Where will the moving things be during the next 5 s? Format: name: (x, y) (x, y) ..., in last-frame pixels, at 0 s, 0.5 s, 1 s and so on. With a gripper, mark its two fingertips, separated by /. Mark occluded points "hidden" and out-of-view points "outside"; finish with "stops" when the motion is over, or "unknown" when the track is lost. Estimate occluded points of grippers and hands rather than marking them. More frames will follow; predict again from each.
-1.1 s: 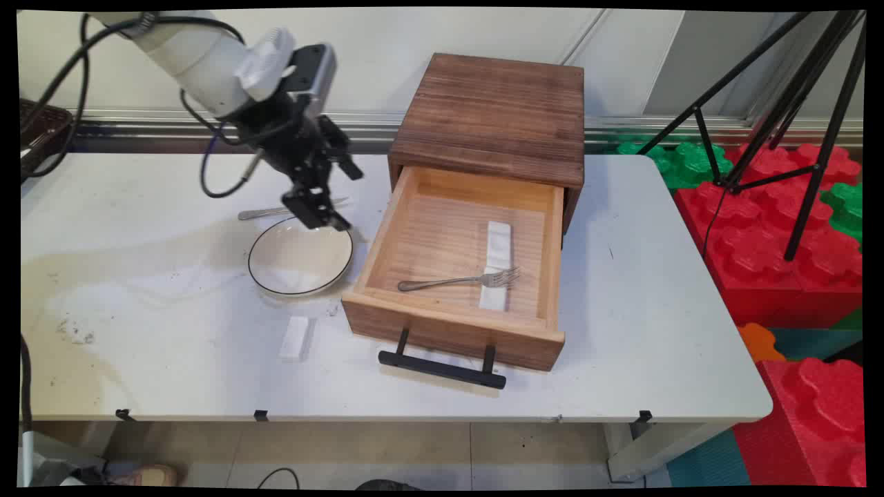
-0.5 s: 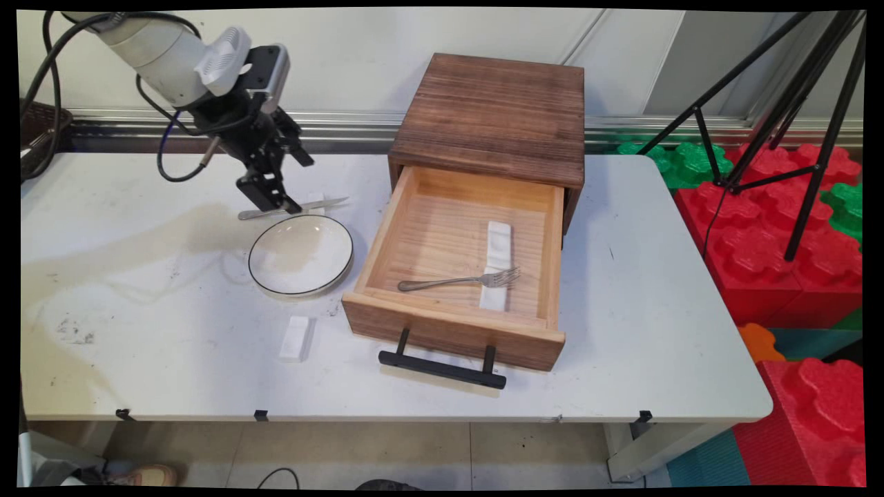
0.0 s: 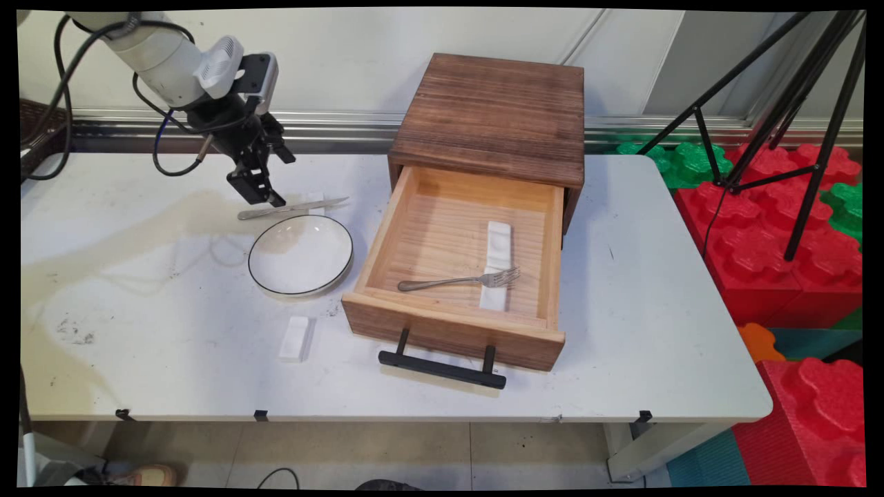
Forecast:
silver table knife: (293, 208) (293, 208) (293, 208) (293, 208) (293, 208) (293, 208) (293, 206) (289, 199) (287, 183) (287, 163) (309, 145)
black robot gripper: (280, 204)/(291, 160) (267, 209)/(277, 168) (259, 214)/(268, 176) (261, 218)/(270, 181) (266, 220)/(275, 187) (277, 219)/(284, 196) (282, 212)/(286, 203) (279, 204)/(282, 197) (276, 190)/(279, 182) (274, 172)/(278, 164) (294, 156)/(298, 147)

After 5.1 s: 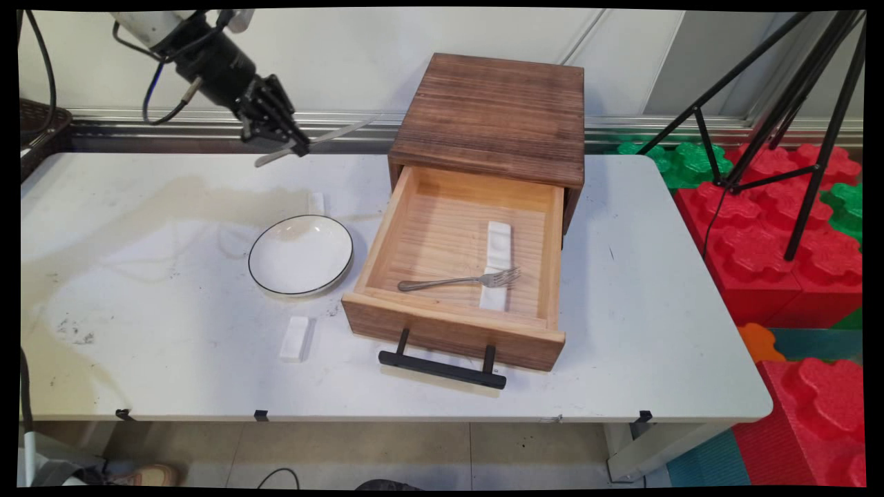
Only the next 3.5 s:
silver table knife: (316, 141) (376, 138) (431, 145) (462, 163) (477, 187) (476, 213) (474, 230) (473, 238)
black robot gripper: (301, 152)/(305, 142) (358, 153)/(362, 142) (412, 160)/(416, 149) (444, 177)/(448, 167) (460, 200)/(463, 190) (461, 224)/(463, 216) (458, 240)/(460, 231) (460, 252)/(463, 233)

